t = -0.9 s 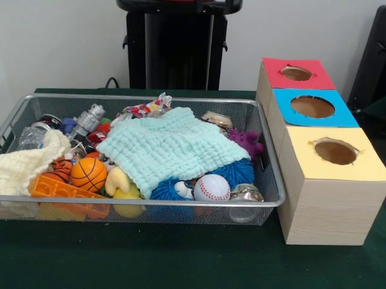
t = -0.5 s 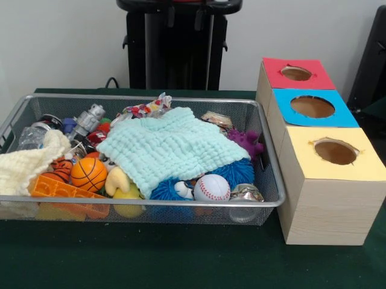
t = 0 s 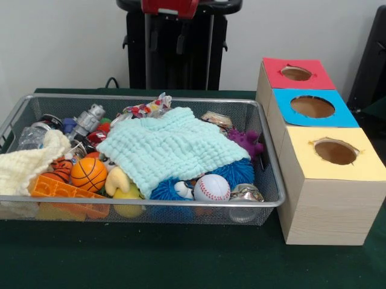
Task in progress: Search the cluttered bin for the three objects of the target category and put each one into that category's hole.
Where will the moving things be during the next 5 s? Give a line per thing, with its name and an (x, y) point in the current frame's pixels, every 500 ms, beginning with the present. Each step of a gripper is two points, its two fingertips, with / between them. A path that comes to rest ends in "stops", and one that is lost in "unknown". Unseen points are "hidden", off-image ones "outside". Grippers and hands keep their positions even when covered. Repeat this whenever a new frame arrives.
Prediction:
gripper: (174, 51)/(154, 49) (173, 69)/(154, 68) (180, 81)/(163, 81) (182, 83)/(165, 85) (179, 85)/(163, 86) (174, 92)/(158, 94) (171, 97)/(155, 99) (164, 100)/(147, 102) (156, 98)/(138, 99) (155, 98)/(138, 99) (166, 101)/(149, 103)

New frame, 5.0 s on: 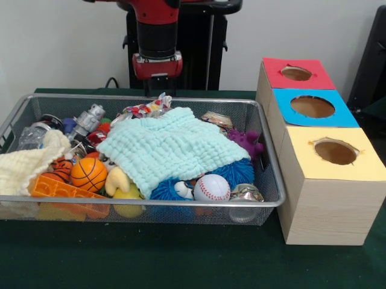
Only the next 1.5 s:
gripper: (168, 102)/(151, 104) (176, 108)/(160, 111) (181, 116)/(165, 118) (177, 120)/(160, 122)

